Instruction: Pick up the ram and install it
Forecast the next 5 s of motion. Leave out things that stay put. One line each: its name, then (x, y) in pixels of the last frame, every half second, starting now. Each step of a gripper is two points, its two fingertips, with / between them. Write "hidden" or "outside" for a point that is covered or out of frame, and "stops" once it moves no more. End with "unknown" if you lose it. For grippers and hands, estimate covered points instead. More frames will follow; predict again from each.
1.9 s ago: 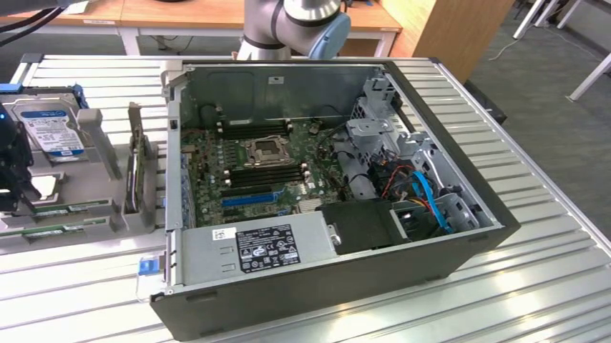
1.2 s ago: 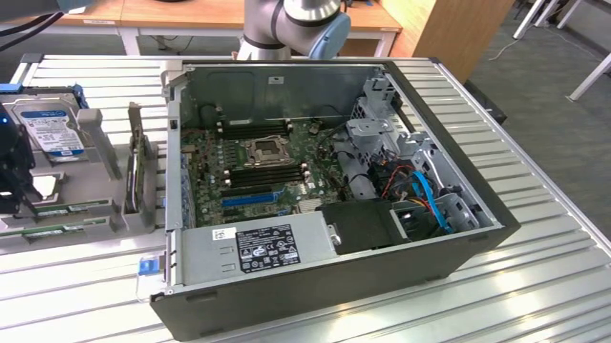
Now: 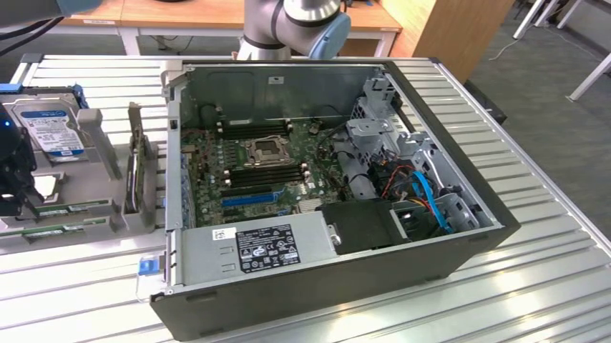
black robot gripper: (33, 221)/(38, 214) (33, 221)/(38, 214) (35, 221)/(40, 214) (38, 221)/(43, 214) (42, 221)/(46, 214) (46, 220)/(51, 213) (51, 219)/(55, 213) stops

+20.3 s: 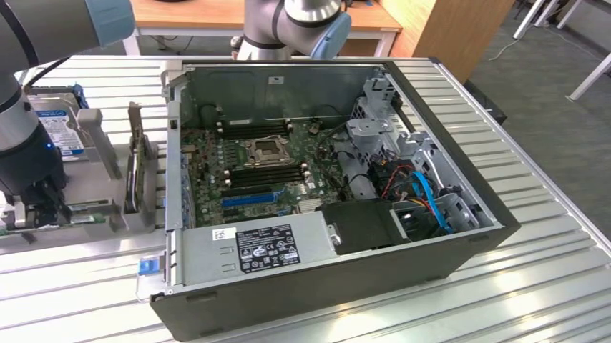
green RAM stick: (49, 225) (47, 222) (46, 220) (45, 217) (43, 213) (37, 202) (36, 200) stops
black robot gripper: (57, 224)/(58, 221) (56, 221)/(57, 218) (55, 218)/(56, 215) (54, 215)/(55, 212) (51, 211)/(52, 208) (44, 199)/(45, 196) (43, 197)/(44, 194) (42, 195)/(43, 192) stops

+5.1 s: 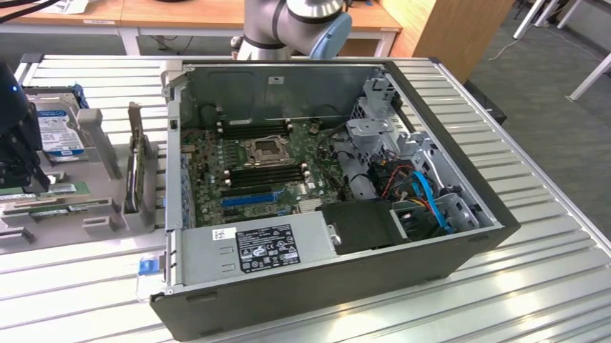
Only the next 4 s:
green RAM stick: (33, 195) (33, 195) (33, 194) (32, 191) (31, 189) (30, 188) stops
black robot gripper: (39, 192)/(40, 190) (39, 192)/(40, 189) (39, 191)/(39, 188) (37, 189)/(38, 186) (36, 187)/(37, 184) (35, 185)/(36, 182) stops

